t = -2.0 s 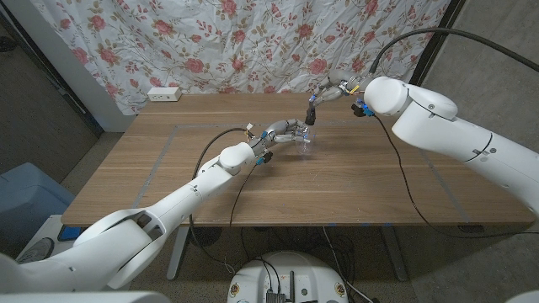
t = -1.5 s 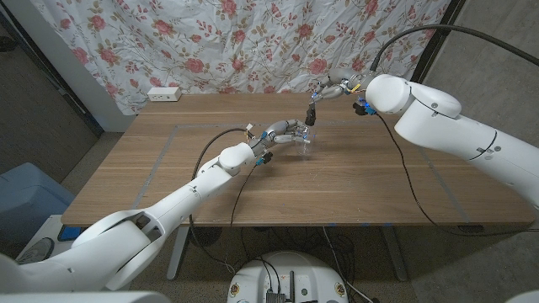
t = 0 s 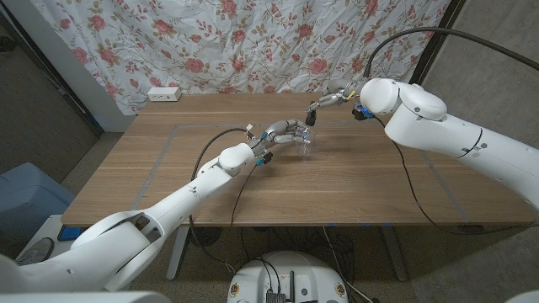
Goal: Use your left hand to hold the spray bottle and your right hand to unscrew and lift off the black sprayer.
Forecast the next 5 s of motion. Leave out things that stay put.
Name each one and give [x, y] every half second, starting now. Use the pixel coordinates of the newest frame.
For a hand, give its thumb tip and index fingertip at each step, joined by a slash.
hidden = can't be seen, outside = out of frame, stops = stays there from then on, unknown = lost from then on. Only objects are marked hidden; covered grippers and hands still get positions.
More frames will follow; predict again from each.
right robot hand: [308, 110]/[313, 104] [308, 112]/[314, 105] [308, 114]/[315, 105] [309, 117]/[316, 106] [310, 118]/[316, 107] [312, 118]/[315, 106] [315, 117]/[315, 105] [317, 116]/[314, 106] [318, 115]/[313, 106] stops

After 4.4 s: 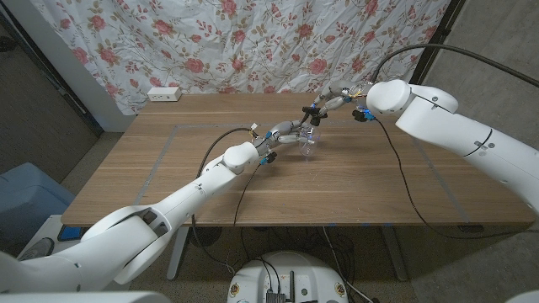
right robot hand: [320, 114]/[312, 106] [321, 113]/[312, 107] [322, 113]/[311, 108] [322, 112]/[311, 107] [323, 109]/[313, 103] [322, 106]/[316, 98] [319, 102]/[319, 96] [317, 100]/[315, 95] [315, 99]/[312, 96] [313, 103]/[314, 101] [312, 108]/[318, 105]

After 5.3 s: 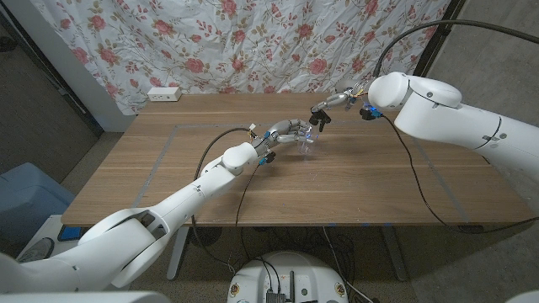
right robot hand: [312, 110]/[318, 106] [311, 114]/[319, 107] [311, 116]/[319, 108] [311, 118]/[319, 109] [312, 120]/[319, 110] [312, 122]/[319, 111] [312, 122]/[319, 111] [312, 121]/[319, 110] stops

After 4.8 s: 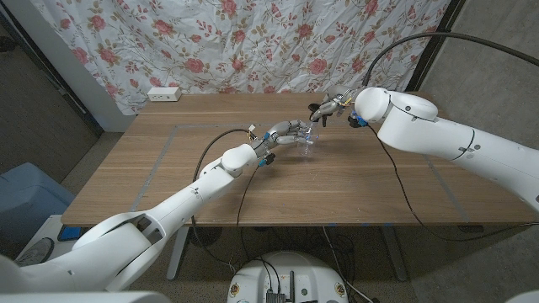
clear plastic bottle: [307, 141] [307, 141] [307, 140] [307, 140] [306, 140] [305, 140] [304, 140] [300, 140] [294, 141] [290, 141] [288, 141]
black sprayer with dip tube: [318, 114] [319, 111] [322, 106] [325, 100] [327, 95] [330, 89] [333, 82] [335, 77] [338, 78] [340, 83] [340, 89]
left robot hand: [312, 143]/[310, 128] [313, 142]/[310, 127] [313, 141]/[311, 127] [313, 141]/[311, 127] [312, 142]/[309, 127] [311, 142]/[308, 127] [310, 143]/[306, 127] [306, 143]/[303, 128] [300, 143]/[297, 128] [296, 143]/[292, 128] [292, 142]/[289, 129]
right robot hand: [312, 119]/[319, 108] [314, 115]/[321, 104] [317, 110]/[324, 99] [320, 105]/[326, 94] [322, 99]/[329, 88] [325, 93]/[332, 82] [328, 87]/[335, 76] [330, 82]/[337, 72] [333, 82]/[340, 72] [335, 87]/[341, 77] [336, 93]/[342, 83]

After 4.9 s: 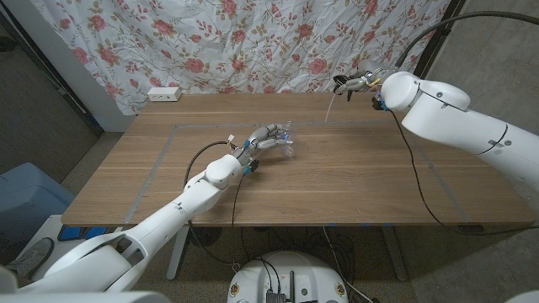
black sprayer with dip tube: [340, 88] [341, 93] [341, 99] [342, 102] [343, 105] [343, 107] [343, 109] [342, 110] [341, 112] [341, 114] [340, 116]
left robot hand: [292, 142]/[289, 129] [291, 143]/[288, 130] [289, 144]/[286, 131] [289, 145]/[286, 132] [289, 147]/[286, 134] [288, 149]/[285, 135] [288, 150]/[285, 136] [286, 150]/[283, 134] [283, 150]/[281, 132] [280, 145]/[277, 128] [276, 139]/[272, 123]
right robot hand: [336, 92]/[342, 82] [336, 97]/[342, 87] [337, 103]/[343, 93] [338, 106]/[344, 97] [339, 109]/[344, 99] [339, 110]/[344, 101] [339, 112]/[344, 103] [338, 113]/[344, 104] [338, 114]/[344, 106] [337, 116]/[343, 108] [336, 119]/[343, 111]

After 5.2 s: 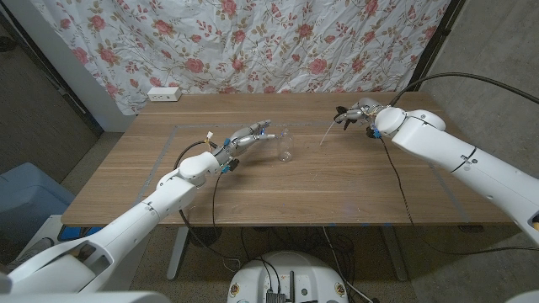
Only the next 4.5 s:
black sprayer with dip tube: [340, 117] [340, 121] [339, 125] [336, 129] [334, 132] [333, 136] [332, 138] [332, 138] [330, 140] [328, 142]
left robot hand: [275, 136]/[270, 121] [269, 131]/[265, 118] [264, 126]/[259, 116] [258, 124]/[254, 117] [254, 124]/[250, 119] stops
right robot hand: [335, 120]/[343, 112] [335, 123]/[343, 116] [334, 126]/[342, 120] [332, 130]/[340, 123] [331, 133]/[338, 126] [329, 136]/[337, 128] [328, 138]/[336, 130] [326, 139]/[334, 130] [325, 137]/[334, 127] [325, 135]/[334, 124]

